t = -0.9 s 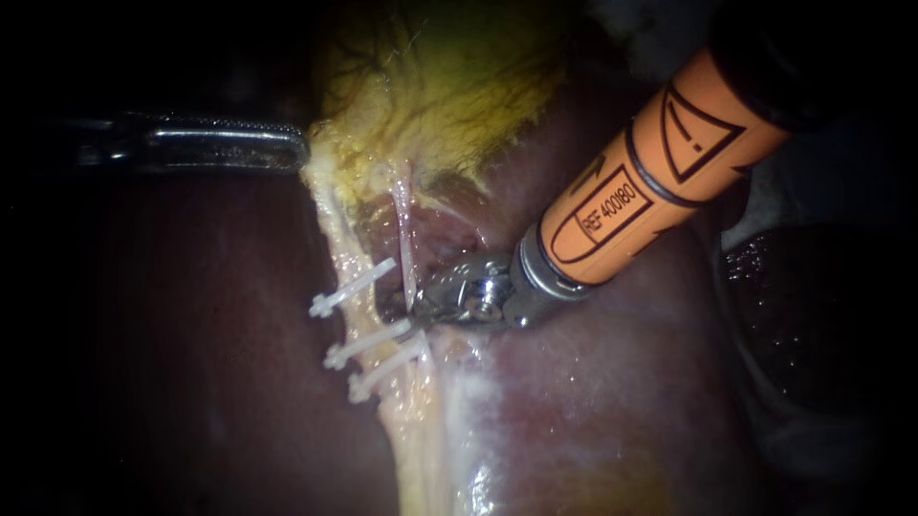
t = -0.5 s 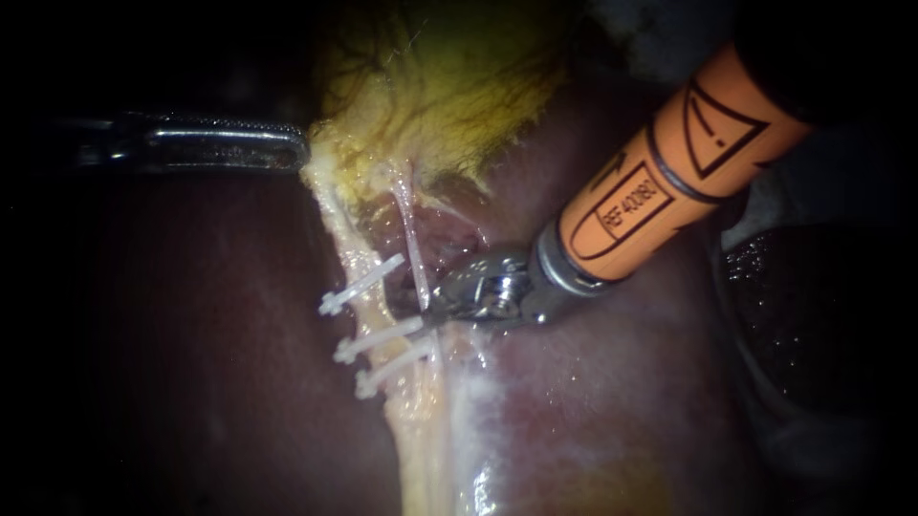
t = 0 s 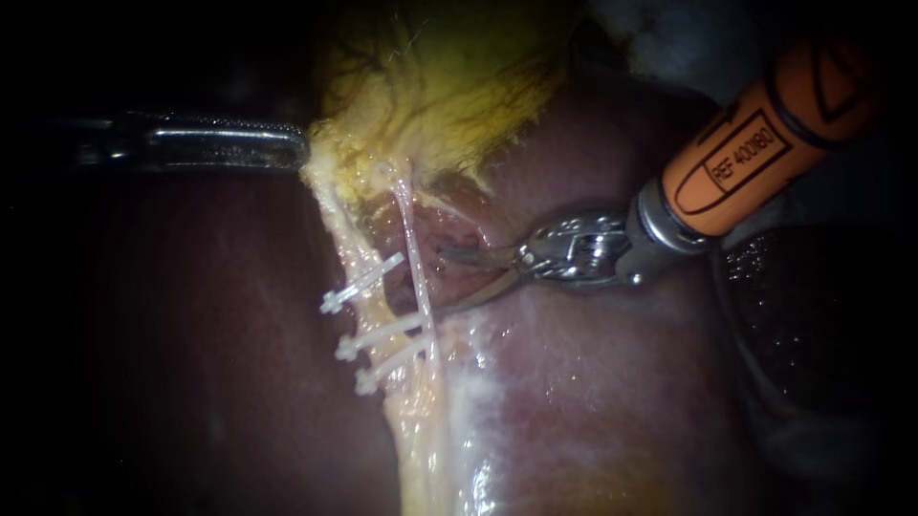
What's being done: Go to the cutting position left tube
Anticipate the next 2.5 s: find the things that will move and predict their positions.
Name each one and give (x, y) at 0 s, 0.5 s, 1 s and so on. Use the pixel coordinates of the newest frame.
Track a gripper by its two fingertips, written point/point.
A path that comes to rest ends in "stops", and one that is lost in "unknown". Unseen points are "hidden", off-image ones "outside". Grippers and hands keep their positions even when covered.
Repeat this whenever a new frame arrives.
right gripper: (436, 249)/(410, 322) (417, 268)/(420, 335) (397, 288)/(417, 348) (382, 294)/(403, 345) (360, 296)/(382, 341) (318, 307)/(342, 355)

